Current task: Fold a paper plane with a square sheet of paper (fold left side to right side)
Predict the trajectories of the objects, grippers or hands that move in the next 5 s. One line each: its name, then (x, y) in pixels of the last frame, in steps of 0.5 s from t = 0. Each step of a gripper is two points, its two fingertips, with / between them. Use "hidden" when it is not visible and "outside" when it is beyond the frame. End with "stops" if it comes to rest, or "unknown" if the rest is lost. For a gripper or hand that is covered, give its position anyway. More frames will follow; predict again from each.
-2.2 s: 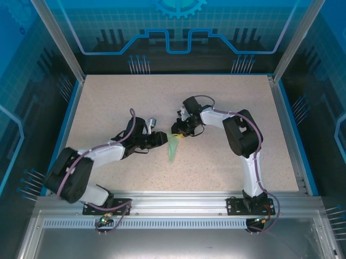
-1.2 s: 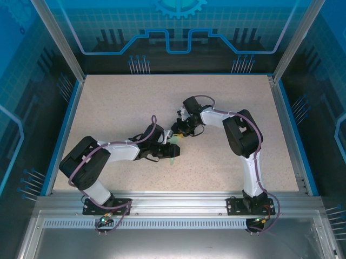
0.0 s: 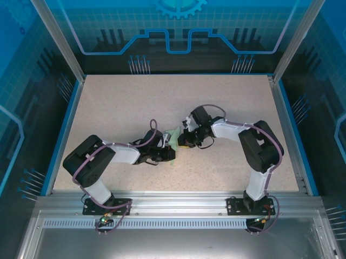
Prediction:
robot's left gripper: (174, 157)/(175, 157) (175, 157)/(175, 157) (175, 157)/(175, 157) (175, 156)/(175, 156) (174, 156)/(175, 156) (174, 158)/(174, 157) (173, 158)/(174, 158) (171, 159)/(172, 159) (175, 163)/(176, 163) (174, 166)/(176, 165) (174, 167)/(176, 167)
robot's right gripper: (178, 146)/(179, 146) (173, 148)/(174, 148) (172, 147)/(174, 148) (172, 138)/(174, 139) (173, 125)/(174, 126) (180, 117)/(182, 117) (170, 141)/(171, 142) stops

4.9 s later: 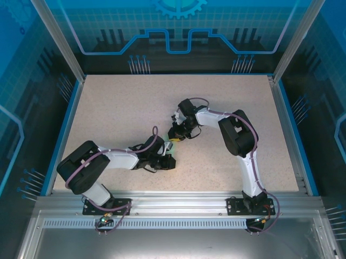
green folded paper: (170, 146) (170, 146) (170, 146) (170, 146) (170, 146) (171, 145) (171, 145) (171, 142) (169, 141) (184, 145) (183, 145)
robot's left gripper: (174, 166)/(176, 166) (173, 172)/(174, 172) (172, 155)/(174, 155) (175, 161)/(176, 161) (174, 165)/(175, 165) (167, 166)/(171, 166) (135, 147)/(149, 144) (132, 148)/(146, 143) (130, 148)/(145, 144) stops
robot's right gripper: (169, 140)/(171, 141) (169, 140)/(171, 141) (169, 140)/(171, 141) (169, 140)/(171, 141) (169, 140)/(171, 141) (170, 137)/(173, 137) (172, 134)/(181, 133) (175, 146)/(176, 146) (180, 143)/(180, 143) (190, 140)/(198, 139) (182, 150)/(193, 148)

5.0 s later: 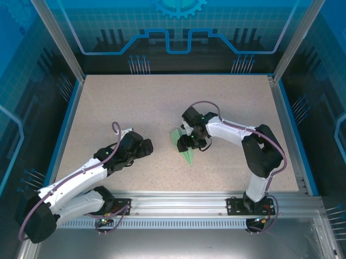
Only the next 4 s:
green folded paper: (183, 145) (183, 145) (183, 140) (184, 130) (186, 117) stops
robot's left gripper: (129, 150)/(147, 144) (130, 150)/(149, 145) (138, 147)/(156, 144) (154, 133)/(171, 137) (159, 134)/(175, 139) (155, 132)/(172, 136) (132, 125)/(152, 123) (106, 130)/(126, 126) (105, 131)/(124, 129)
robot's right gripper: (182, 150)/(193, 148) (179, 152)/(189, 150) (185, 151)/(186, 151) (186, 123)/(186, 123) (186, 123)/(187, 123) (183, 123)/(192, 122) (201, 118)/(221, 115) (234, 132)/(253, 133) (225, 122)/(243, 121)

